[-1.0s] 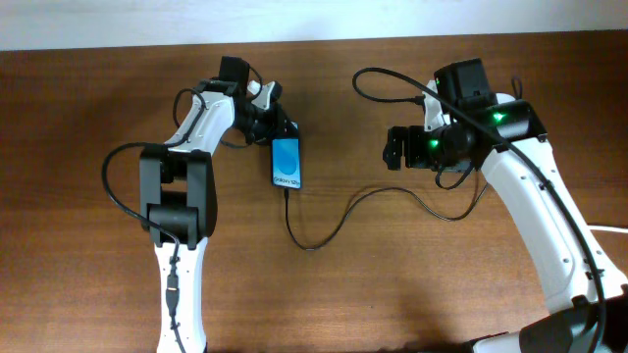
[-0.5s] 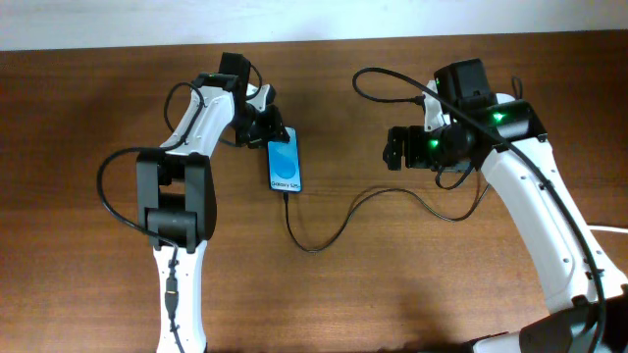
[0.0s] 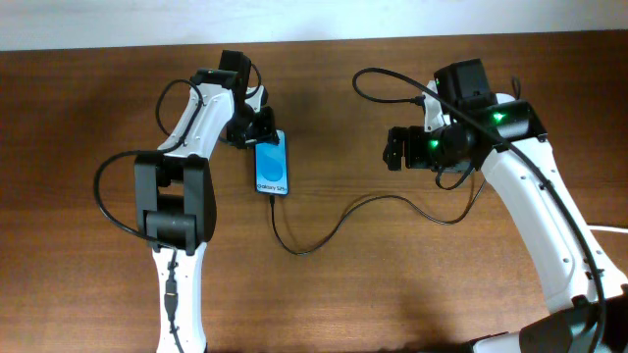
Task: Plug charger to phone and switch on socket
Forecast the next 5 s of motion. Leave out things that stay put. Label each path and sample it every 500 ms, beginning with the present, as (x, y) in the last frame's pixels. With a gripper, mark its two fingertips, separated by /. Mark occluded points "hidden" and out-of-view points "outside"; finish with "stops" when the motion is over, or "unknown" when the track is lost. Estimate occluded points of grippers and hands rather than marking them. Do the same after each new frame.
robot's left gripper: (261, 147)/(277, 143) (244, 148)/(274, 143) (177, 67)/(218, 59) (132, 79)/(193, 66) stops
robot's right gripper: (387, 157)/(434, 160) (387, 156)/(434, 159) (478, 123)/(516, 136) (578, 127)/(614, 158) (528, 136)/(563, 159) (518, 131)/(555, 151) (516, 133)/(550, 159) (547, 127)/(583, 155) (473, 113)/(534, 112) (449, 98)/(513, 87) (429, 209)/(482, 197)

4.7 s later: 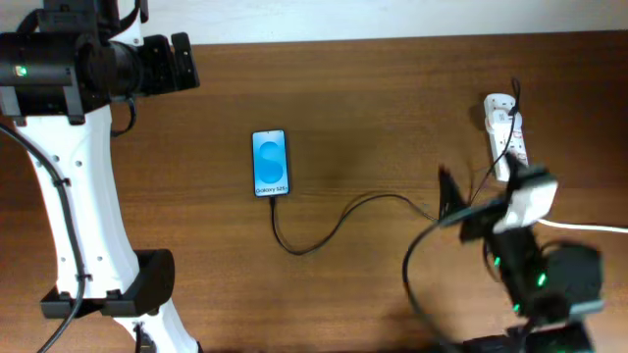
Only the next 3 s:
robot's left gripper: (131, 78)/(192, 65) (131, 79)/(192, 66) (131, 79)/(192, 66) (126, 70)/(189, 57) (147, 150)/(209, 160) (162, 220)/(217, 225) (162, 220)/(216, 225)
robot's right gripper: (442, 164)/(503, 150) (421, 221)/(470, 209) stops

